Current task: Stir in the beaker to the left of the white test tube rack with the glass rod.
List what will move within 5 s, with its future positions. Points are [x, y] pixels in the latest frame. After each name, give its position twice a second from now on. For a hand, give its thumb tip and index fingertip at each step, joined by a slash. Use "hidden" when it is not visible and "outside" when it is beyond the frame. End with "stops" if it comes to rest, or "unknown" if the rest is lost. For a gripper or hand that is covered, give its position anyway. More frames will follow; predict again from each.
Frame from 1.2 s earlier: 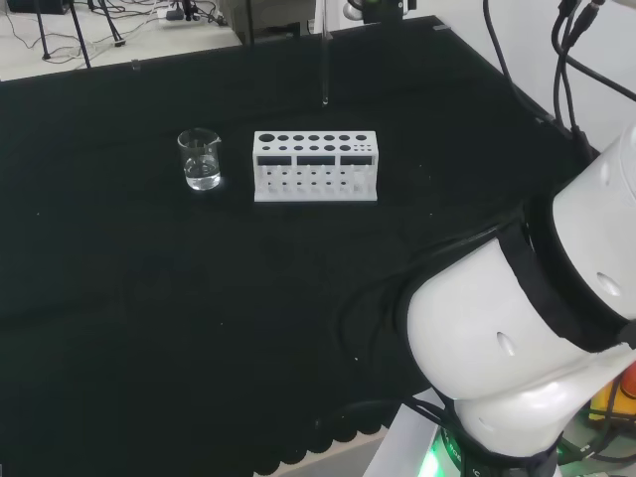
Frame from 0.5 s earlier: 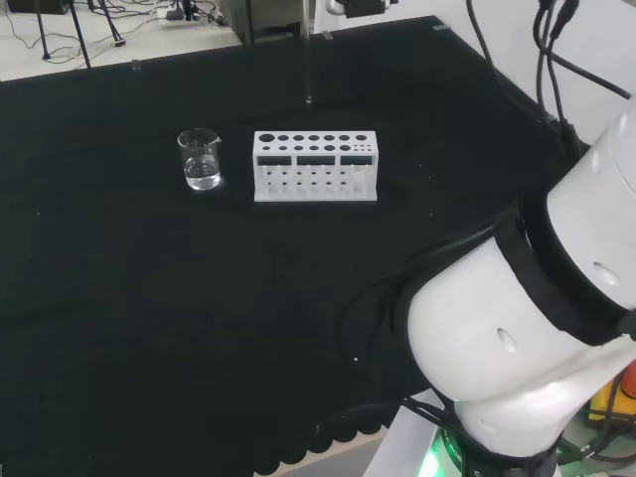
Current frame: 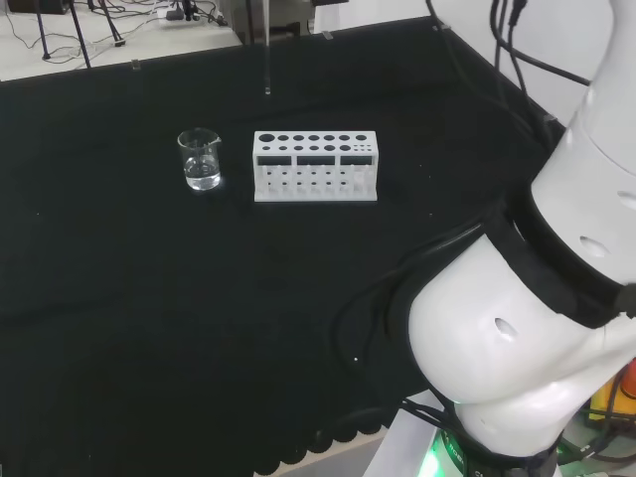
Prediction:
glass rod: [266, 25] [229, 36] [202, 54] [186, 70] [180, 84] [186, 111] [197, 114] [202, 114] [186, 109] [190, 106] [197, 110]
robot hand: outside outside outside [175, 20]/[177, 9] [168, 36]/[169, 23] [174, 66]/[176, 53] [186, 68]/[188, 55] [192, 69]/[193, 56] [173, 64]/[175, 51] [178, 59]/[180, 47] [185, 63]/[187, 50]

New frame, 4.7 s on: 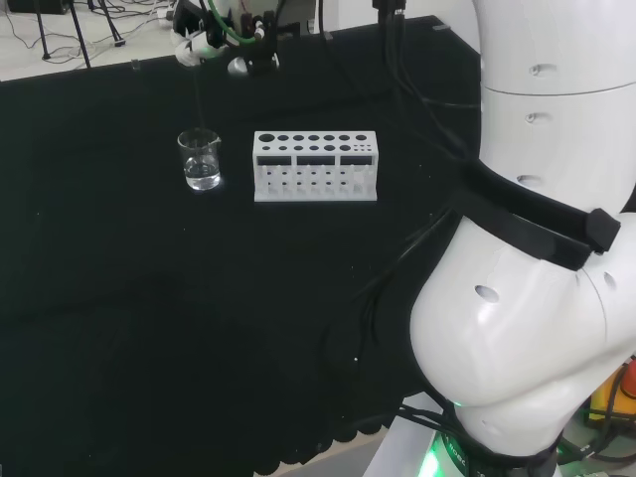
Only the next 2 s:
glass rod: [198, 104] [197, 113] [178, 111] [186, 110] [195, 109]
robot hand: [187, 58]/[188, 45] [184, 67]/[186, 54] [161, 65]/[164, 52] [171, 64]/[174, 51] [182, 63]/[184, 50]

